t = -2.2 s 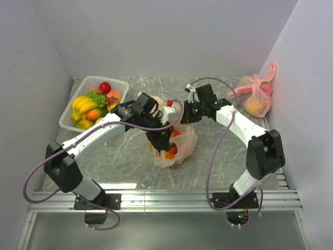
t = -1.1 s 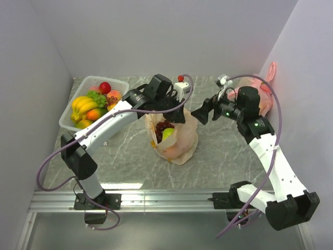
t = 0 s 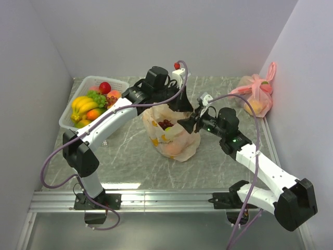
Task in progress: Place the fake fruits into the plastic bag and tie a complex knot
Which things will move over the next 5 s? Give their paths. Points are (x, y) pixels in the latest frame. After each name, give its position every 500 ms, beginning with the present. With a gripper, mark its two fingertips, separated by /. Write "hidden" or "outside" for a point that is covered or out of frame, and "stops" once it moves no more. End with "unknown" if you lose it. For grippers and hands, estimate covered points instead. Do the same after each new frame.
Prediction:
peach plastic bag with banana print: (172, 132) (170, 132) (170, 132) (171, 132) (172, 127) (174, 123) (171, 134) (169, 123) (171, 130) (171, 132) (173, 138)
robot's left gripper: (193, 109)/(193, 109) (148, 87)/(162, 87) (128, 107)/(138, 98) (139, 99)/(145, 89) (149, 91)/(149, 90) (131, 80)/(131, 80) (128, 105)/(128, 105) (127, 95)/(127, 95) (123, 75)/(137, 89) (171, 102)/(175, 120) (168, 137)/(168, 137)
robot's right gripper: (177, 121)/(183, 114) (180, 128)/(180, 128) (187, 140)/(187, 140) (188, 144)/(188, 144) (190, 138)/(190, 138) (203, 106)/(203, 106) (202, 112)/(202, 112) (204, 104)/(204, 104) (198, 108)/(198, 108) (198, 108)/(198, 108) (193, 109)/(193, 109)

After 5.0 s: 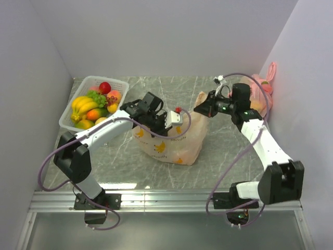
peach plastic bag with banana print: (173, 138) (171, 140) (172, 140) (171, 142) (170, 140) (169, 139) (169, 141) (168, 141) (168, 141) (166, 139) (165, 138)
robot's left gripper: (167, 135)/(168, 136) (169, 143)/(169, 143) (169, 136)/(169, 136) (170, 139)/(170, 139) (167, 138)/(167, 147) (170, 132)/(170, 136) (171, 142)/(171, 142) (172, 140)/(172, 140) (170, 132)/(172, 143) (159, 107)/(168, 114) (166, 111)/(175, 109)
robot's right gripper: (194, 109)/(194, 109) (182, 113)/(182, 113) (188, 114)/(197, 112) (185, 123)/(190, 123) (181, 119)/(181, 119) (182, 117)/(182, 117) (178, 121)/(178, 121) (171, 122)/(177, 123) (172, 122)/(172, 122) (173, 120)/(173, 120) (170, 122)/(170, 122)

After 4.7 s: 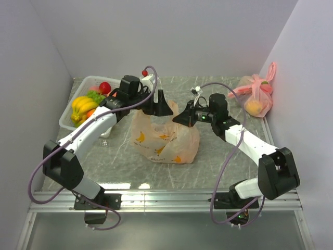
peach plastic bag with banana print: (165, 137) (165, 138) (165, 139) (166, 140) (166, 142) (167, 142) stops
robot's left gripper: (162, 111)/(173, 113) (167, 109)/(173, 107) (173, 109)/(173, 109) (172, 108)/(172, 108) (171, 103)/(171, 103) (168, 100)/(168, 99) (157, 107)/(161, 116) (166, 139)/(165, 150) (157, 150)/(157, 153) (136, 100)/(144, 114) (132, 128)/(135, 145)
robot's right gripper: (173, 120)/(173, 120) (170, 122)/(170, 122) (170, 123)/(175, 115) (166, 123)/(167, 117) (163, 131)/(164, 127) (165, 132)/(165, 132) (169, 136)/(169, 136) (170, 137)/(170, 137) (177, 141)/(177, 141) (175, 142)/(175, 142) (175, 140)/(175, 140)

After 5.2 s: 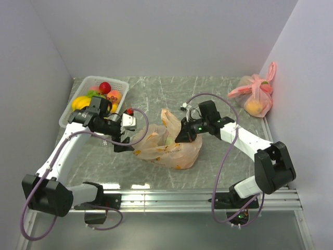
robot's left gripper: (135, 131)/(135, 149) (152, 139)/(151, 142) (161, 141)/(161, 141) (162, 134)/(162, 134) (163, 135)/(163, 135) (163, 135)/(163, 135) (165, 134)/(165, 134) (166, 135)/(165, 137) (158, 129)/(158, 140) (160, 132)/(160, 132) (169, 134)/(169, 134)
robot's right gripper: (175, 141)/(175, 141) (172, 143)/(172, 143) (168, 142)/(168, 142) (167, 142)/(167, 142) (166, 147)/(168, 141) (172, 138)/(174, 135) (169, 136)/(171, 133) (168, 134)/(168, 134) (169, 135)/(169, 135) (167, 139)/(167, 138) (166, 141)/(167, 137)

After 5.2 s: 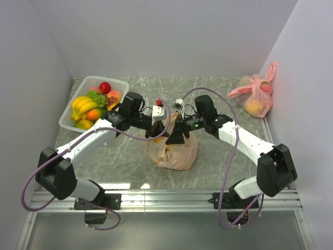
robot's left gripper: (169, 135)/(169, 135) (170, 134)/(170, 134) (160, 121)/(161, 130) (151, 104)/(154, 116) (161, 112)/(161, 122) (168, 121)/(167, 122) (155, 127)/(154, 128) (152, 110)/(155, 121) (172, 117)/(177, 125) (176, 121)/(176, 121) (162, 120)/(162, 126)
robot's right gripper: (165, 143)/(166, 136) (164, 141)/(164, 138) (165, 142)/(165, 142) (166, 139)/(166, 139) (165, 144)/(165, 144) (166, 146)/(166, 146) (169, 146)/(169, 146) stops

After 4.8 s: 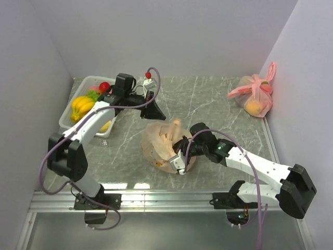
robot's left gripper: (166, 118)/(166, 118) (164, 114)/(166, 125) (178, 116)/(177, 126) (177, 121)/(177, 121) (153, 121)/(153, 121) (162, 119)/(162, 119) (164, 115)/(164, 115) (163, 116)/(163, 116) (164, 117)/(164, 117) (164, 116)/(164, 116) (159, 123)/(159, 123)
robot's right gripper: (169, 148)/(169, 148) (169, 149)/(169, 149) (169, 149)/(169, 149) (169, 150)/(169, 150) (169, 147)/(169, 147) (171, 150)/(172, 130) (163, 137)/(163, 129) (167, 135)/(167, 135) (169, 141)/(165, 126) (164, 139)/(164, 139) (167, 129)/(167, 129)

